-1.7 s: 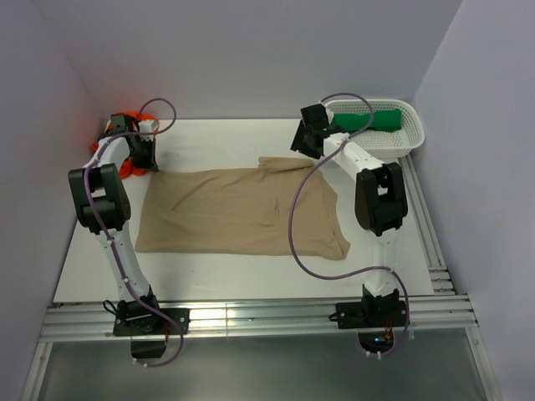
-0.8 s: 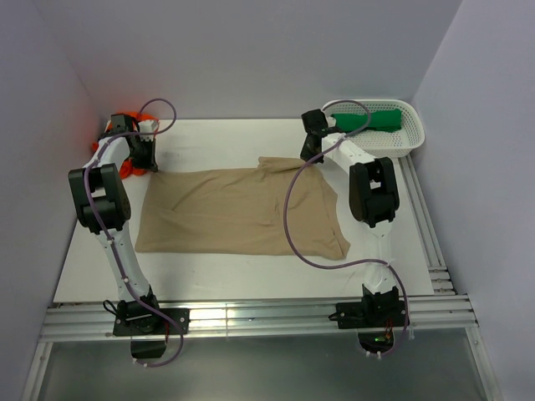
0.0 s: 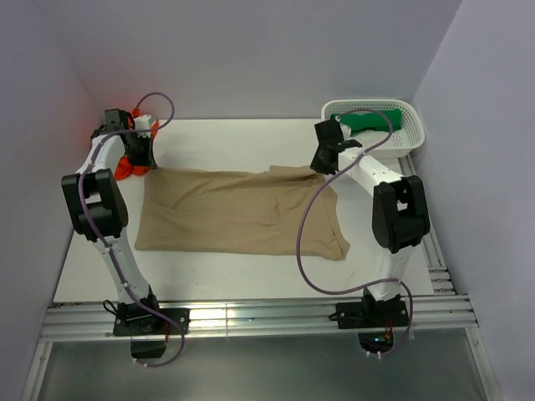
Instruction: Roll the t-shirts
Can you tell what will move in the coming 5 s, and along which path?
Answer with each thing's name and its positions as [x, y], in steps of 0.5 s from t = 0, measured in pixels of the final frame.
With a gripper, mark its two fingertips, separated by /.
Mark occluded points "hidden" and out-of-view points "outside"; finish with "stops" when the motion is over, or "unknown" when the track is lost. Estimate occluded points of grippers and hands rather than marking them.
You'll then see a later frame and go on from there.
robot's left gripper: [156, 167]/[156, 167] [157, 181]/[157, 181] [155, 199]/[159, 199] [138, 186]/[150, 188] [151, 187]/[159, 187] [153, 196]/[159, 196] [151, 198]/[156, 198] [151, 203]/[155, 204] [148, 205]/[148, 205] [139, 206]/[147, 207] [146, 203]/[154, 204]
robot's right gripper: [318, 170]/[318, 170] [320, 190]/[320, 190] [323, 210]/[323, 210] [320, 206]/[325, 209] [311, 175]/[319, 178] [312, 179]/[322, 182] [318, 188]/[318, 188] [320, 193]/[320, 193] [323, 214]/[323, 214] [325, 222]/[325, 222] [323, 222]/[323, 222]

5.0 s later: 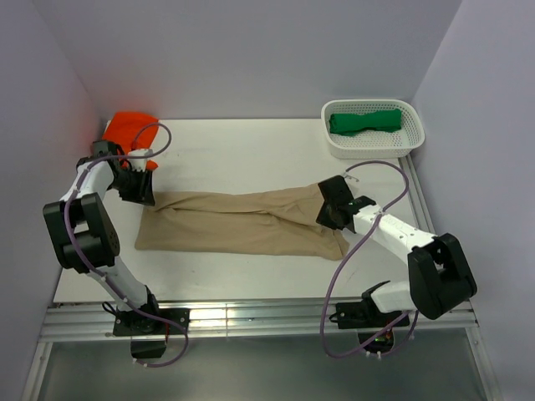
robot's left gripper: [147, 203]/[154, 203] [153, 203]/[155, 203] [146, 187]/[146, 187] [145, 195]/[145, 195] [146, 210]/[146, 210] [140, 214]/[150, 214] [133, 203]/[146, 204] [132, 198]/[144, 198] stops
robot's right gripper: [323, 221]/[323, 221] [322, 222]/[322, 222] [326, 218]/[326, 218] [331, 217]/[331, 217] [328, 232]/[328, 232] [318, 226]/[329, 230] [300, 208]/[309, 211] [296, 213]/[296, 213] [285, 226]/[285, 226] [282, 235]/[293, 236] [310, 227]/[319, 230]

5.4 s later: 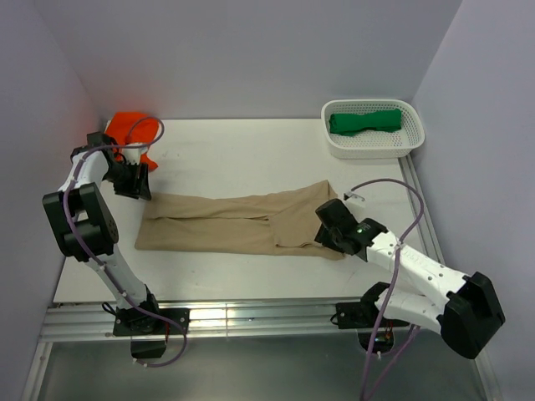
tan t-shirt: [244, 222] [244, 222] [244, 222] [265, 219] [284, 216] stops
robot's left gripper: [140, 197]/[151, 198] [139, 195]/[152, 196] [142, 191]/[154, 192] [148, 192]/[160, 191] [166, 189]/[176, 187] [178, 187]/[185, 186] [185, 196]/[191, 195] [190, 197]/[190, 197] [189, 195]/[189, 195] [182, 191]/[192, 190] [179, 194]/[189, 192]
robot's right gripper: [320, 236]/[331, 241] [327, 217]/[343, 225] [329, 219]/[329, 219] [347, 217]/[347, 217] [363, 209]/[370, 213] [329, 203]/[340, 208] [224, 207]/[235, 208] [206, 233]/[215, 233] [206, 245]/[208, 245] [204, 245]/[209, 245] [185, 236]/[190, 236]

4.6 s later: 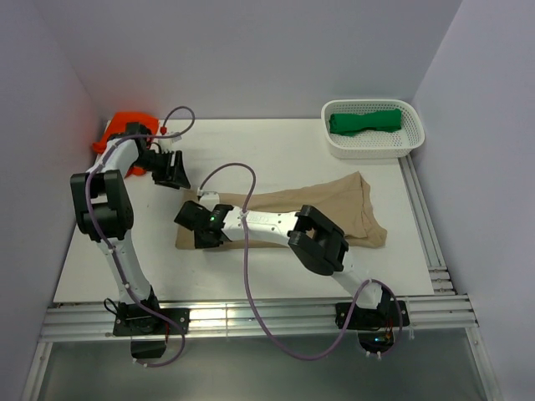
robot's left gripper: [180, 187]/[190, 187] [180, 197]/[190, 195] [183, 202]/[193, 199] [183, 203]/[193, 200] [186, 203]/[194, 201] [189, 201]/[189, 201] [190, 196]/[190, 196] [199, 194]/[199, 194] [205, 194]/[210, 195] [208, 176]/[219, 180] [185, 185]/[186, 185]
robot's right gripper: [202, 244]/[207, 244] [184, 239]/[190, 238] [177, 248]/[187, 247] [175, 245]/[186, 244] [177, 246]/[182, 246] [183, 247]/[184, 247] [183, 239]/[183, 239] [200, 242]/[200, 242] [208, 246]/[208, 246] [210, 247]/[210, 247] [214, 245]/[214, 245]

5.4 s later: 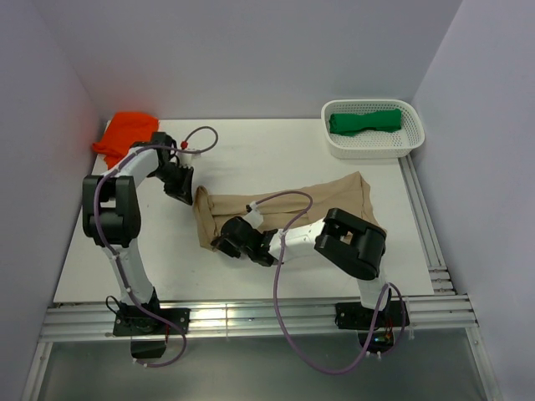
robot's left gripper: [192, 203]/[192, 203] [202, 202]/[203, 202] [209, 203]/[211, 203] [213, 202]/[215, 202] [215, 202]/[217, 202] [214, 200]/[217, 201] [212, 180]/[224, 184] [192, 190]/[205, 190] [203, 202]/[213, 199] [208, 201]/[208, 201] [209, 200]/[209, 200]
robot's right gripper: [214, 242]/[214, 242] [216, 242]/[216, 242] [217, 239]/[222, 242] [208, 222]/[218, 225] [208, 229]/[217, 230] [212, 246]/[215, 246] [213, 246]/[215, 247] [211, 246]/[213, 247] [213, 247]/[214, 247] [218, 242]/[229, 244] [192, 228]/[205, 229]

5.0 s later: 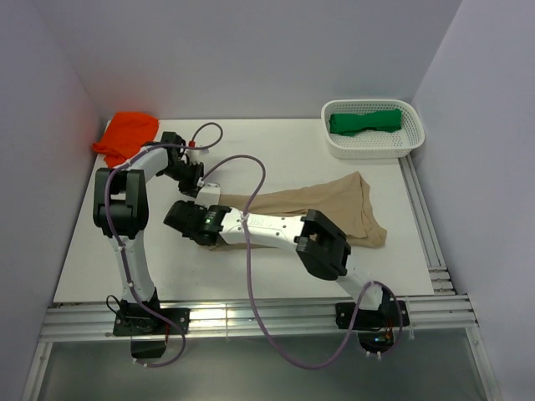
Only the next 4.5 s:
tan t-shirt: [293, 216] [293, 216] [292, 216] [287, 218] [283, 222] [284, 223] [287, 223] stops
robot's left gripper: [209, 200]/[209, 200] [209, 200]/[209, 200] [206, 200]/[206, 200] [200, 203]/[200, 203] [193, 203]/[199, 203] [194, 194]/[205, 195] [187, 203]/[196, 204] [194, 213]/[202, 214] [202, 214]/[210, 215] [204, 214]/[211, 215]
robot's right gripper: [192, 227]/[205, 229] [199, 236]/[213, 236] [204, 240]/[210, 240] [198, 244]/[198, 244] [196, 253]/[197, 253] [202, 250]/[202, 250] [210, 250]/[210, 250] [211, 249]/[211, 249] [217, 247]/[218, 248] [214, 252]/[221, 255]

